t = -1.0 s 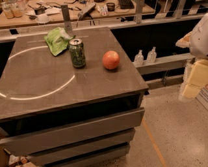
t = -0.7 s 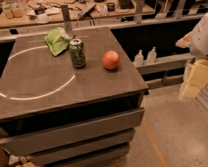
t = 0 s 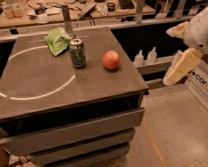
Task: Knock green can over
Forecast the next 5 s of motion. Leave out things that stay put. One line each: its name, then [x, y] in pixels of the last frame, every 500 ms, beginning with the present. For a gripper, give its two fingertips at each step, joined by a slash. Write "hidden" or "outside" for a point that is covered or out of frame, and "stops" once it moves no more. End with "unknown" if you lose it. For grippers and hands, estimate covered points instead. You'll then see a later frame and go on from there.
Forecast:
green soda can: [77, 53] [77, 53] [77, 53] [77, 53] [77, 53] [77, 53] [77, 53] [78, 53] [78, 52] [79, 38] [80, 28]
robot gripper: [167, 32]/[165, 83] [145, 20]/[142, 67] [128, 14]/[126, 58] [119, 18]/[114, 57] [104, 26]/[99, 59] [95, 34]/[91, 64] [85, 39]/[83, 64] [77, 43]/[77, 62] [75, 44]/[74, 59] [75, 35]/[81, 48] [74, 28]/[85, 40]

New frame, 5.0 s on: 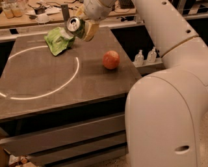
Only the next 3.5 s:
green soda can: [80, 28] [76, 31] [66, 44] [59, 59] [60, 70] [61, 71] [63, 71] [64, 70]
robot gripper: [74, 28]/[85, 40] [70, 31]/[83, 43] [59, 45]/[75, 54] [51, 59]/[69, 66] [51, 69]/[69, 76] [51, 71]/[70, 77] [45, 55]/[77, 70] [40, 38]/[83, 64]

